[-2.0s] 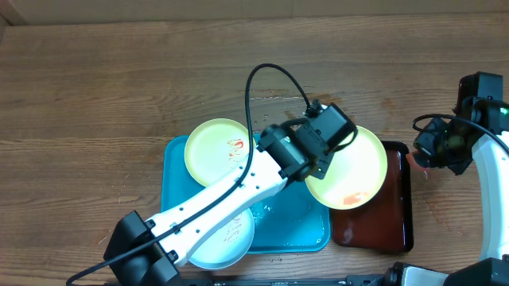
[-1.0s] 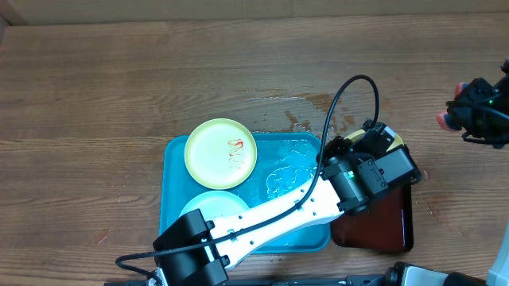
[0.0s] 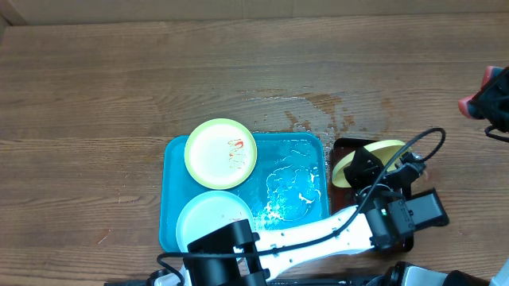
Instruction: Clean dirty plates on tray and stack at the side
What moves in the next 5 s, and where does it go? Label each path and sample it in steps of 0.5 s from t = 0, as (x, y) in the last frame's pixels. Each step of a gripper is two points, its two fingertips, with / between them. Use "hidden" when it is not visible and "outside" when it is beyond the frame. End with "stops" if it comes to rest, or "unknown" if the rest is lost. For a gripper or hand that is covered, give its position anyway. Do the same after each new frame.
yellow plate: (371, 164) (371, 160) (371, 158) (369, 157) (352, 128) (284, 91) (224, 83) (171, 95) (131, 117) (120, 124) (125, 134)
red and dark green sponge: (480, 95) (479, 96) (479, 96) (478, 97) (473, 102) (450, 119) (392, 160) (364, 182) (358, 190) (356, 196) (355, 198)
robot's left gripper: (360, 149)/(360, 149) (361, 146)/(361, 146) (361, 145)/(361, 145) (355, 147)/(355, 147) (326, 114)/(326, 114) (233, 86)/(233, 86) (177, 91)/(177, 91) (113, 120)/(113, 120) (104, 138)/(104, 138) (96, 142)/(96, 142) (99, 153)/(99, 153)
robot's right gripper: (483, 101)/(483, 101) (482, 101)/(482, 101) (482, 102)/(482, 102) (482, 102)/(482, 102) (478, 106)/(478, 106) (455, 116)/(455, 116) (379, 157)/(379, 157) (370, 180)/(370, 180) (359, 196)/(359, 196) (357, 199)/(357, 199) (357, 199)/(357, 199)

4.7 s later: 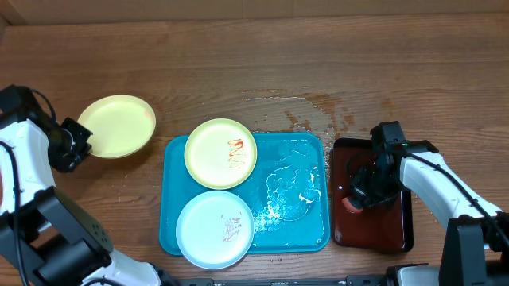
yellow plate: (116, 126) (131, 139) stops
yellow plate: (220, 154) (220, 154) (220, 154) (220, 154) (220, 154) (226, 155) (231, 155) (235, 157) (240, 156) stops
robot's left gripper: (91, 151)/(91, 150) (109, 164)/(109, 164) (98, 182)/(117, 154) (87, 151)/(112, 125) (153, 134)/(184, 130) (181, 153)/(202, 151) (194, 151)/(214, 151) (197, 158)/(211, 158) (208, 157)/(208, 157) stops
robot's right gripper: (357, 199)/(357, 199) (357, 200)/(357, 200) (350, 197)/(364, 206) (346, 194)/(367, 206) (349, 171)/(372, 183) (349, 172)/(373, 184) (349, 173)/(373, 184) (349, 175)/(373, 186) (363, 181)/(366, 182) (358, 195)/(378, 205) (356, 201)/(356, 202)

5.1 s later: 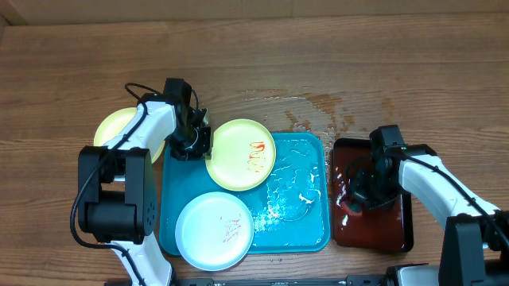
yellow plate: (240, 155) (239, 155) (233, 144) (235, 136) (261, 147) (269, 159) (275, 169) stops
red and dark green sponge: (355, 199) (362, 185) (360, 189) (359, 195) (365, 183) (361, 171) (334, 165) (287, 168) (279, 177) (292, 185) (282, 166)
robot's left gripper: (208, 157)/(209, 157) (208, 159)/(208, 159) (191, 168)/(191, 168) (204, 135)/(204, 135) (224, 140)/(224, 140) (237, 158)/(237, 158) (243, 159)/(243, 159) stops
robot's right gripper: (356, 202)/(356, 202) (367, 176)/(367, 176) (360, 199)/(360, 199) (361, 198)/(361, 198) (369, 176)/(369, 176) (366, 171)/(366, 171) (344, 164)/(344, 164) (282, 171)/(282, 171) (280, 176)/(280, 176) (302, 189)/(302, 189) (280, 160)/(281, 160)

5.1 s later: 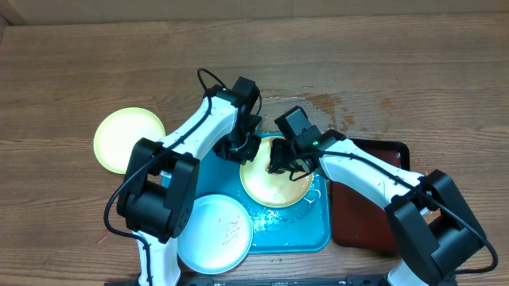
yellow plate: (277, 172) (277, 173) (277, 172) (277, 172) (279, 174) (282, 178) (278, 184) (279, 180) stops
red and dark green sponge: (278, 160) (297, 179) (293, 168) (285, 164) (291, 167) (307, 174) (301, 191) (271, 184) (291, 182) (293, 180) (275, 179)
robot's right gripper: (278, 161)/(278, 161) (305, 182)/(305, 182) (299, 167)/(299, 167) (291, 166)/(291, 166) (283, 168)/(283, 168) (312, 177)/(312, 177) (297, 193)/(297, 193) (272, 185)/(272, 185) (295, 179)/(295, 179) (300, 186)/(300, 186) (271, 185)/(271, 185)

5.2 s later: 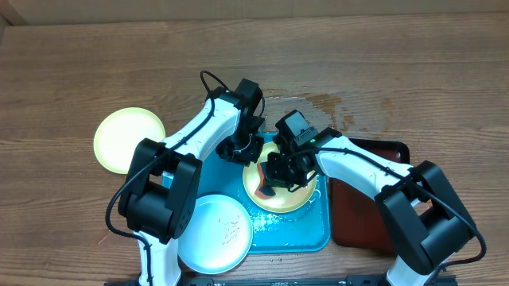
yellow plate: (279, 177) (282, 174) (285, 171) (285, 168) (283, 171) (285, 163) (291, 143) (297, 136) (304, 141) (327, 148) (353, 150)
red and dark green sponge: (266, 180) (284, 178) (303, 176) (308, 168) (318, 157) (351, 160) (365, 186) (363, 199) (365, 199) (365, 199) hidden
robot's left gripper: (247, 164)/(247, 164) (247, 166)/(247, 166) (250, 167)/(250, 167) (250, 167)/(250, 167) (247, 167)/(247, 167) (249, 162)/(249, 162) (259, 120)/(259, 120) (264, 124)/(264, 124) (273, 127)/(273, 127) (302, 131)/(302, 131) (341, 131)/(341, 131)
robot's right gripper: (267, 183)/(267, 183) (291, 203)/(291, 204) (313, 188)/(313, 188) (313, 170)/(313, 170) (314, 154)/(314, 154) (363, 159)/(363, 159) (377, 186)/(377, 186) (353, 197)/(380, 211) (364, 139)/(401, 160) (445, 113)/(478, 149) (445, 106)/(474, 142)

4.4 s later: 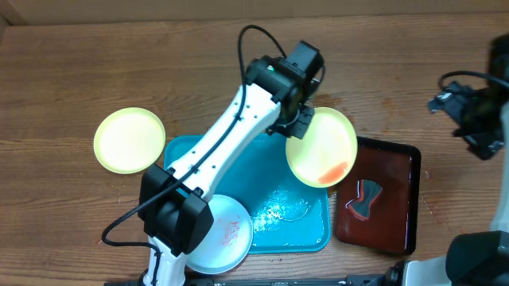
yellow plate: (321, 148) (347, 150) (374, 152) (386, 151) (389, 147) (389, 143) (388, 142) (388, 142) (388, 143) (390, 146) (382, 159)
robot's left gripper: (294, 131)/(294, 131) (335, 131)/(335, 131) (365, 133)/(365, 133) (380, 135)/(380, 135) (380, 129)/(380, 129) (383, 128)/(383, 128) (382, 127)/(383, 127) (382, 127)/(383, 127) (383, 127)/(383, 127) (385, 132)/(385, 132) (375, 140)/(375, 140)
robot's right gripper: (437, 114)/(471, 148) (441, 108)/(473, 143) (464, 103)/(488, 143) (464, 100)/(486, 139) (464, 100)/(486, 139) (461, 103)/(484, 142) stops

